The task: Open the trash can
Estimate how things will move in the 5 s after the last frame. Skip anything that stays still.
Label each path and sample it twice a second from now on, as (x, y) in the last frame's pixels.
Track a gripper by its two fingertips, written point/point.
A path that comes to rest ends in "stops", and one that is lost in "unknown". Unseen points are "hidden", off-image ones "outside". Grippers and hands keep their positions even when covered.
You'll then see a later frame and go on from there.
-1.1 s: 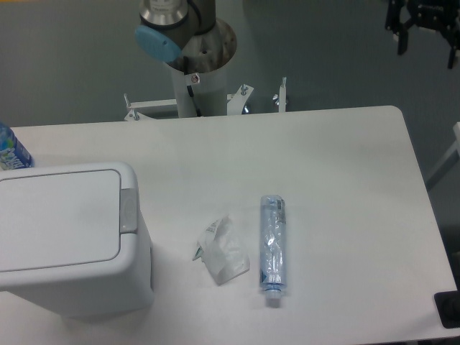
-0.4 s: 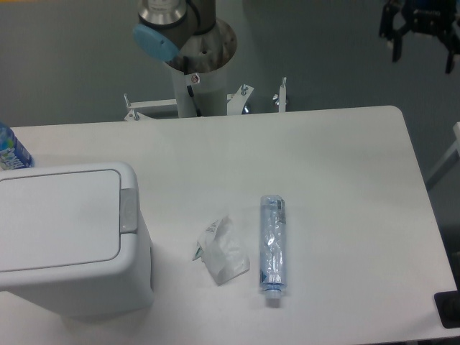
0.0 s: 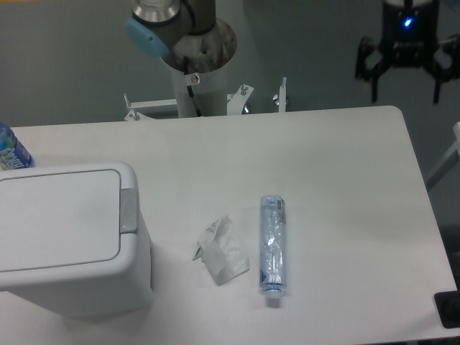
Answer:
gripper: (435, 100)/(377, 100) (375, 143)/(320, 153) (282, 176)/(234, 178) (242, 192)/(195, 193) (218, 204)/(170, 204) (203, 204)/(153, 202) (189, 207)/(138, 204) (185, 209)/(134, 206) (182, 213)/(130, 210) stops

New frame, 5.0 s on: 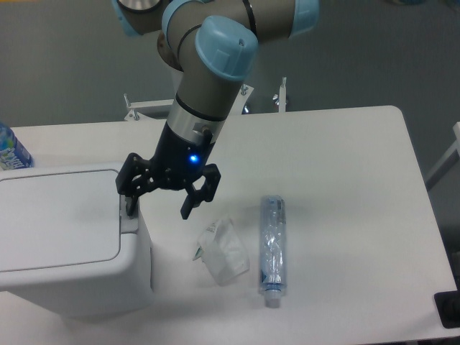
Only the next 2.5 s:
white trash can lid: (57, 220) (18, 205) (6, 209) (4, 214) stops
gripper: (182, 215)/(130, 212) (183, 216)/(132, 213) (183, 216)/(132, 213) (221, 214)/(164, 213) (327, 188)/(269, 198) (384, 170)/(327, 187)

